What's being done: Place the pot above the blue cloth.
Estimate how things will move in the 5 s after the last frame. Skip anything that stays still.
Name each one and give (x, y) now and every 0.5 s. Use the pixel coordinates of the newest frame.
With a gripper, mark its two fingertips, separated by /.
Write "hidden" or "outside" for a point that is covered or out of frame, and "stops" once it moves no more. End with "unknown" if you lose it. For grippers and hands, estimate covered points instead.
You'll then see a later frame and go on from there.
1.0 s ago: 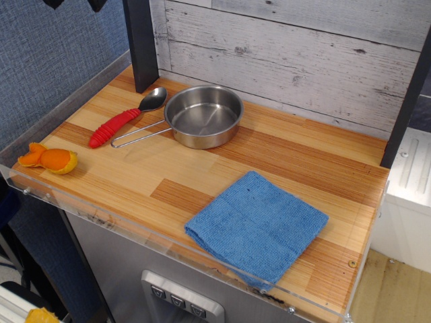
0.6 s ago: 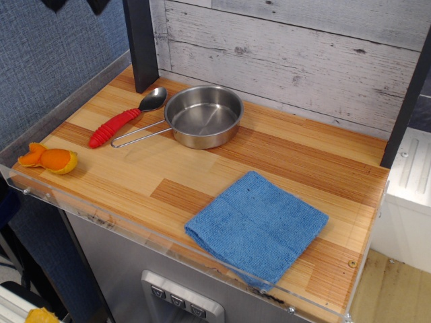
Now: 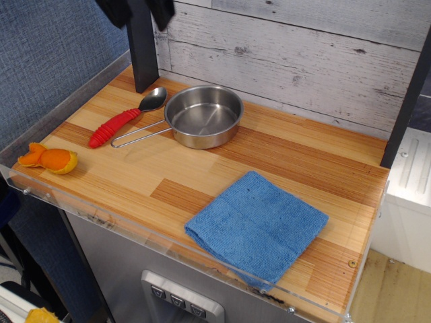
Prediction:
steel pot with wire handle: (201, 118) (201, 118) (201, 118) (201, 118) (201, 118) (201, 120) (205, 125) (226, 125) (259, 125) (293, 126) (310, 132)
black robot gripper: (120, 27)/(162, 30) (141, 52)/(182, 56) (148, 73)/(186, 79) (154, 93)/(190, 102) (155, 114)/(189, 125) (165, 120)/(180, 127) (171, 122)/(180, 127) (191, 120)/(200, 125) (222, 119)/(231, 124) (253, 118)/(263, 123) (269, 123)/(280, 129)

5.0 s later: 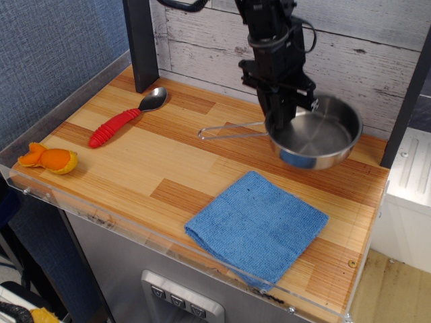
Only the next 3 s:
steel pot with wire handle: (310, 132) (319, 153) (323, 164) stops
black robot gripper: (269, 123)/(280, 129) (278, 139)/(289, 145) (280, 146)/(294, 153) (273, 143)/(301, 157) (271, 133)/(305, 151) (275, 95)/(309, 112) (278, 56)/(313, 73)

